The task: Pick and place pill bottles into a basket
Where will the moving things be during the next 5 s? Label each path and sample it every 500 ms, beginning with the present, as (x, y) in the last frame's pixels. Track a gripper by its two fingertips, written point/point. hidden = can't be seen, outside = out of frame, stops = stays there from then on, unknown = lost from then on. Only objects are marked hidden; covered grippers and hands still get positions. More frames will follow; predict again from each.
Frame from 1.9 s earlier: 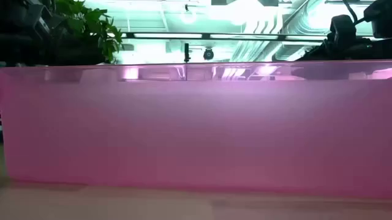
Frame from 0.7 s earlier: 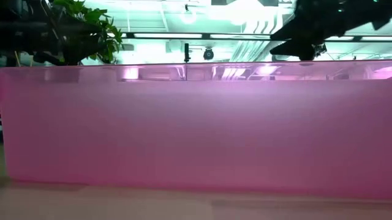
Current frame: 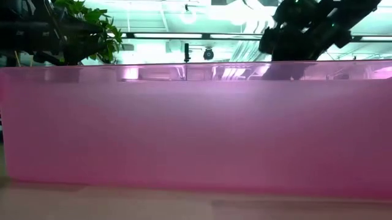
white pill bottle: hidden hidden hidden hidden hidden hidden hidden (247, 76) (241, 42) (243, 35) (247, 46)
robot's right gripper: (255, 90)/(254, 98) (253, 112)/(251, 117) (257, 118)/(254, 122) (257, 119)/(255, 121) (257, 120)/(255, 122) (257, 120)/(255, 122) (254, 115)/(254, 118) (247, 77)/(247, 83) (240, 28)/(238, 37) (251, 24)/(245, 36) (251, 28)/(243, 43)

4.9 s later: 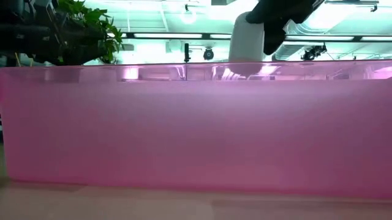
white pill bottle: (247, 43) (249, 57) (258, 69) (260, 82) hidden hidden hidden hidden hidden hidden hidden
robot's right gripper: (250, 25)/(242, 39) (251, 39)/(243, 52) (258, 50)/(249, 61) (260, 60)/(249, 69) (266, 85)/(253, 90) (267, 101)/(253, 105) (269, 98)/(253, 104) (272, 45)/(254, 59) outside/(361, 38) outside outside

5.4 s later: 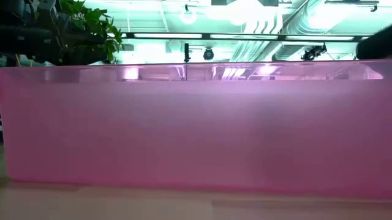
white pill bottle: hidden hidden hidden hidden hidden hidden hidden hidden (388, 64) (288, 9) (255, 28)
robot's right gripper: outside outside outside outside outside outside outside outside outside (301, 17)/(295, 29) (254, 33)/(255, 45)

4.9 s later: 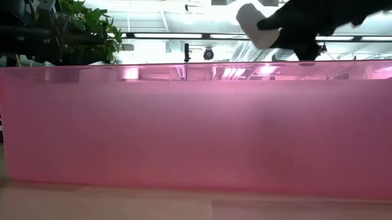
white pill bottle: (258, 26) (246, 34) (243, 38) (242, 37) (241, 32) (240, 27) (239, 22) (238, 20) (239, 19) (239, 19) (238, 15)
robot's left gripper: (109, 54)/(107, 37) (110, 49)/(107, 34) (119, 33)/(115, 16) (147, 27)/(145, 10) (182, 19)/(182, 1) (212, 20)/outside (234, 20)/outside (238, 20)/outside (243, 16)/outside (243, 16)/outside (243, 10)/outside
robot's right gripper: (259, 30)/(258, 43) (244, 37)/(246, 47) (241, 41)/(243, 50) (241, 39)/(243, 49) (240, 36)/(242, 45) (239, 26)/(240, 37) (237, 26)/(238, 36) (237, 23)/(238, 33) (237, 21)/(238, 32) (237, 21)/(237, 31) (237, 18)/(237, 31)

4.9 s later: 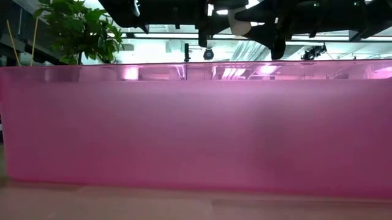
white pill bottle: (238, 17) (237, 6) (223, 3) (209, 2) (205, 2) (203, 2) (201, 0) hidden (215, 16) (206, 43) (197, 73)
robot's left gripper: (243, 11)/outside outside outside outside outside outside outside outside (247, 1)/outside (225, 36)/(226, 12) (219, 66)/(218, 48)
robot's right gripper: (237, 18)/(238, 31) (237, 20)/(238, 33) (254, 50)/(251, 60) (313, 73)/(313, 74) (311, 61)/(311, 61) stops

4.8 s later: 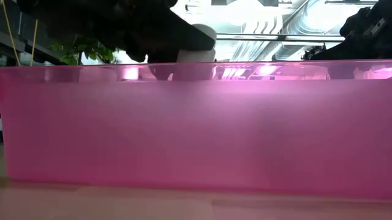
white pill bottle: (195, 58) (201, 95) hidden hidden hidden hidden hidden hidden hidden hidden hidden
pink plastic basket: (202, 127) (202, 127) (203, 124) (202, 124) (200, 126) (215, 127) (221, 127) stops
robot's left gripper: (218, 54)/(216, 34) (225, 82)/(225, 67) (224, 91)/(225, 77) (222, 95)/(228, 76) (222, 95)/(226, 81) (225, 85)/(230, 63) (226, 43)/(230, 11) outside outside (90, 11)/outside (19, 11)/outside

